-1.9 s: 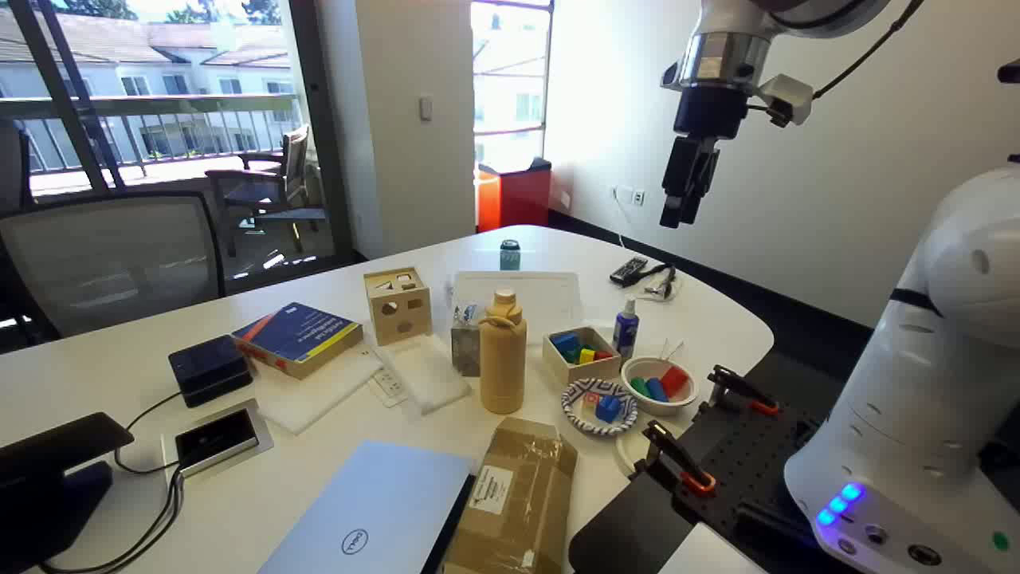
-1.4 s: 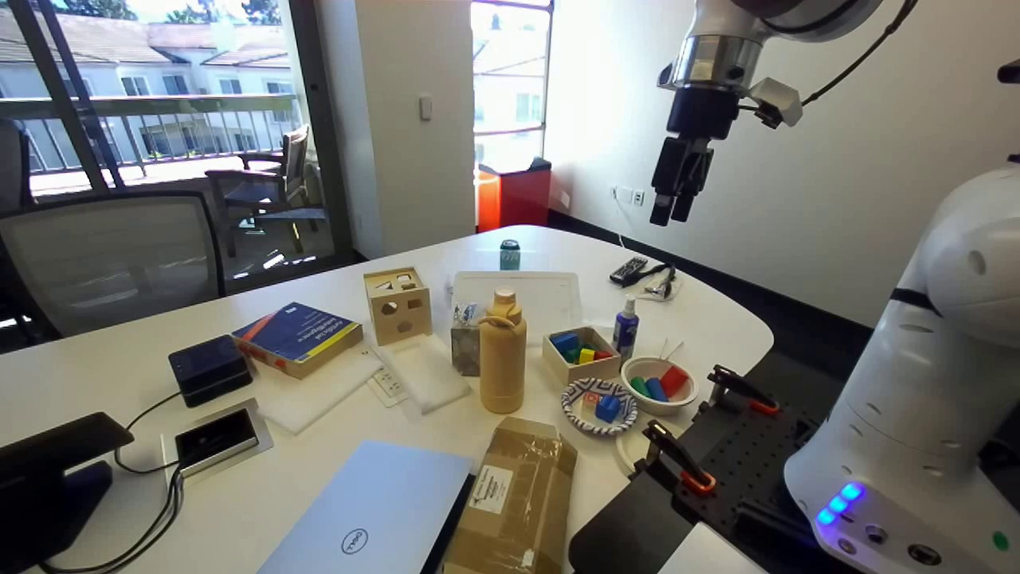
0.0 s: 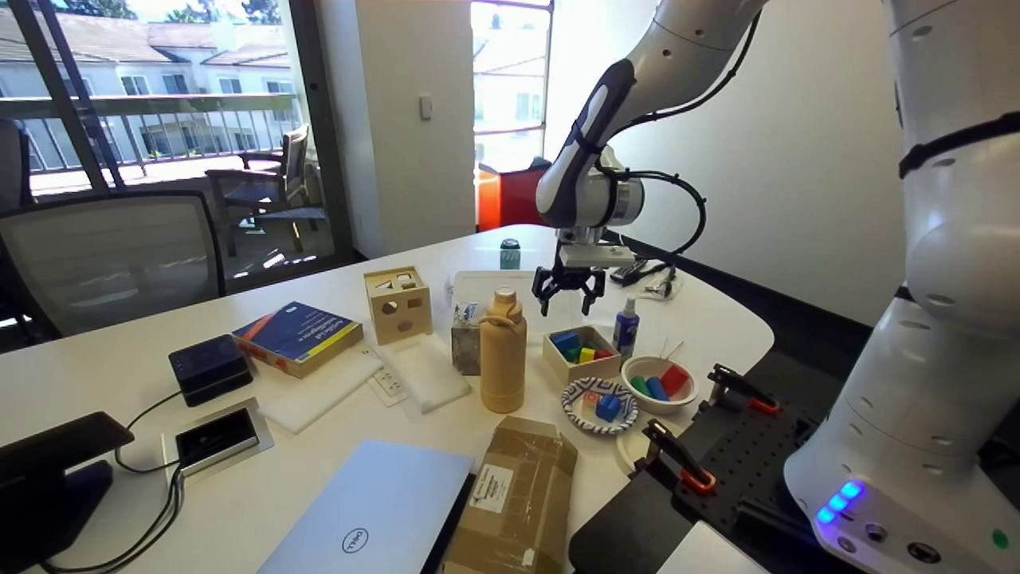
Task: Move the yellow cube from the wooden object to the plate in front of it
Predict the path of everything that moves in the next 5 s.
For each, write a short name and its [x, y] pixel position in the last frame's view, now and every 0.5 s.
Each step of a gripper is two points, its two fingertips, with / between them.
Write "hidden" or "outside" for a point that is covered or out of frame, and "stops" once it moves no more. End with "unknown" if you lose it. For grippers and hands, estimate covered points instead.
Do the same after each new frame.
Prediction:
gripper: [583, 313]/[546, 315] [591, 325]/[552, 323] [604, 341]/[566, 337] [606, 351]/[568, 347] [603, 355]/[565, 350] [601, 357]/[567, 353] [594, 359]/[577, 357] [598, 349]/[563, 345] [592, 341]/[556, 336] stops

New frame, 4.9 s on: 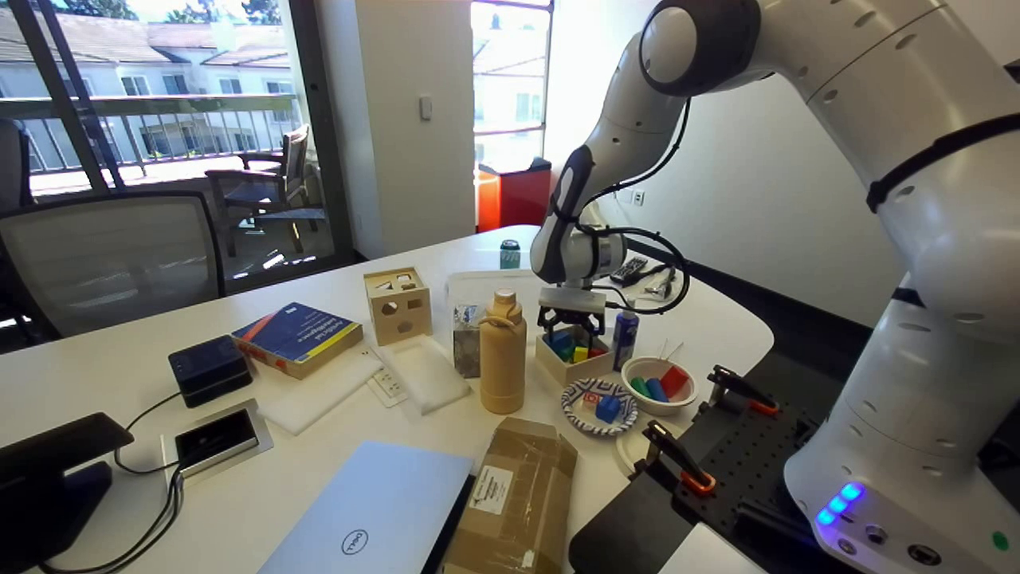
gripper: [589, 346]/[553, 341] [593, 348]/[557, 341] [602, 351]/[566, 342] [604, 352]/[567, 343] [603, 350]/[566, 341] [600, 348]/[564, 340] [600, 351]/[563, 344] [598, 353]/[562, 346] [595, 355]/[566, 350] [586, 355]/[572, 352] [584, 346]/[569, 344]

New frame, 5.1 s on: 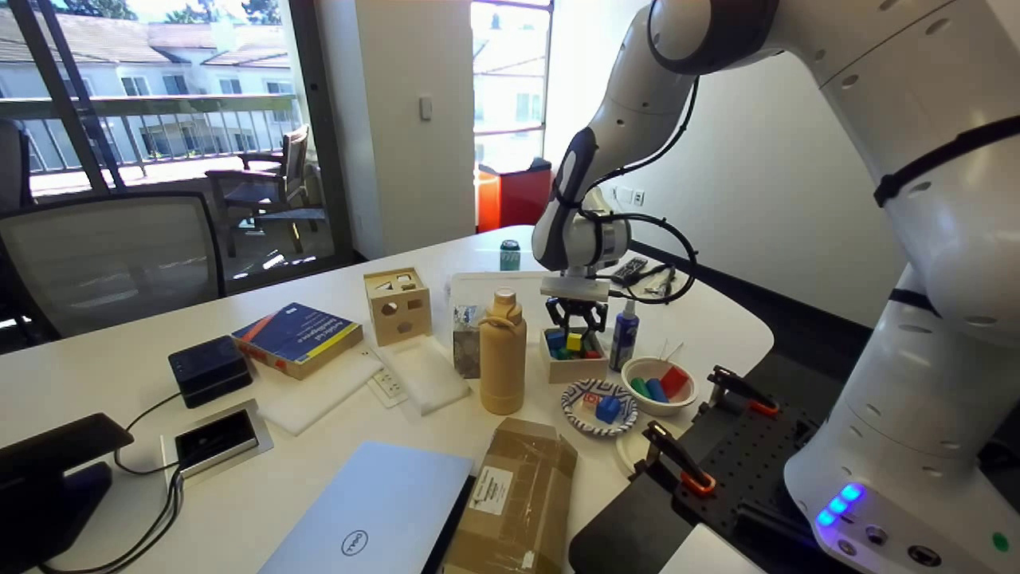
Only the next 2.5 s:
yellow cube: [574, 341] [575, 352] [584, 370] [581, 382] [580, 393] [585, 402]
gripper: [583, 341]/[568, 339] [584, 350]/[568, 349] [596, 369]/[580, 368] [590, 380]/[572, 378] [590, 395]/[573, 393] [598, 402]/[578, 399]

